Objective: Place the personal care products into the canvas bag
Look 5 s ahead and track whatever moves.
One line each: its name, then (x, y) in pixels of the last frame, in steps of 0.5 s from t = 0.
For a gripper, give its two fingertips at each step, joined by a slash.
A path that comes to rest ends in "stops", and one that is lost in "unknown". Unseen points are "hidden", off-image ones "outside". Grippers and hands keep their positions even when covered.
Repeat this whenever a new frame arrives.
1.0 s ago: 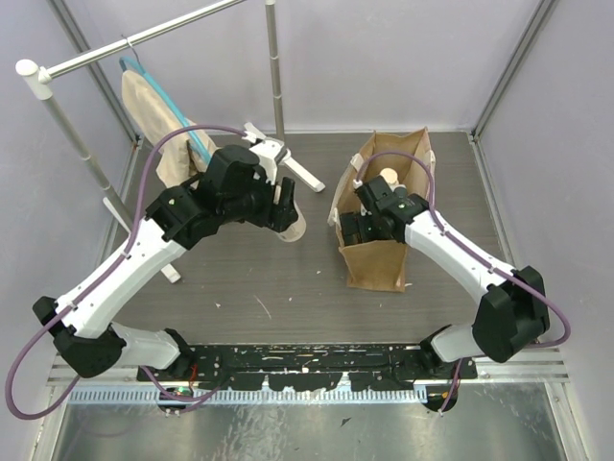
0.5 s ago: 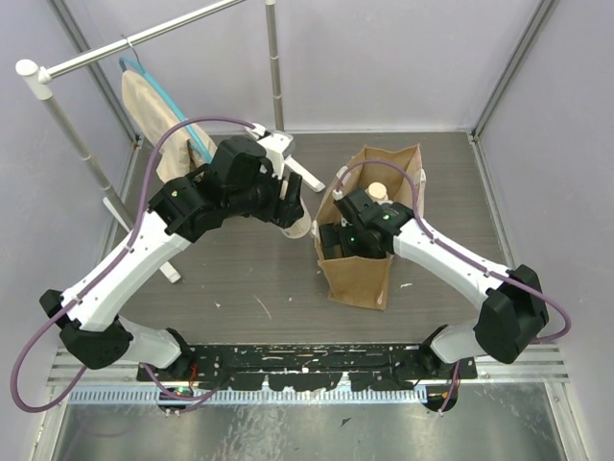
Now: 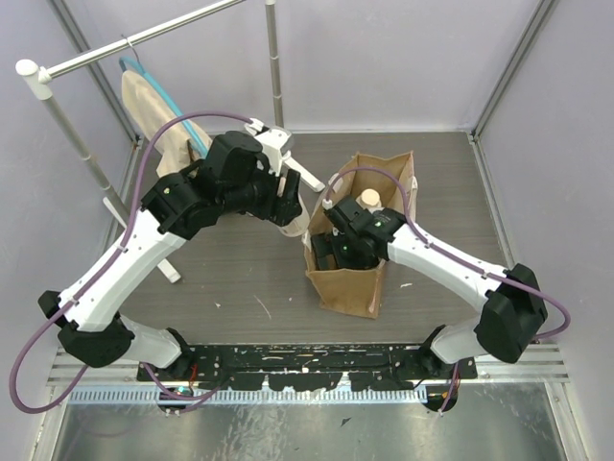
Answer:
beige bottle: (291, 209) (293, 202) (317, 202) (345, 212) hidden hidden hidden hidden hidden (353, 275) (353, 275)
robot's left gripper: (273, 195)/(300, 209) (274, 185)/(301, 200) (302, 183)/(327, 200) (337, 197)/(357, 219) (346, 241)/(361, 263) (354, 252)/(368, 275) (346, 260)/(360, 282) (349, 263)/(362, 285) (346, 262)/(362, 289) (354, 218)/(375, 250) (244, 179)/(279, 194)
robot's right gripper: (321, 279)/(354, 271) (344, 239)/(380, 229) (391, 172)/(432, 168) (432, 160)/(475, 160) (432, 163)/(473, 164) (432, 172)/(474, 172) (431, 175)/(473, 175) (428, 177)/(469, 177) (427, 178)/(468, 178) (424, 182)/(464, 182) (421, 183)/(460, 184)

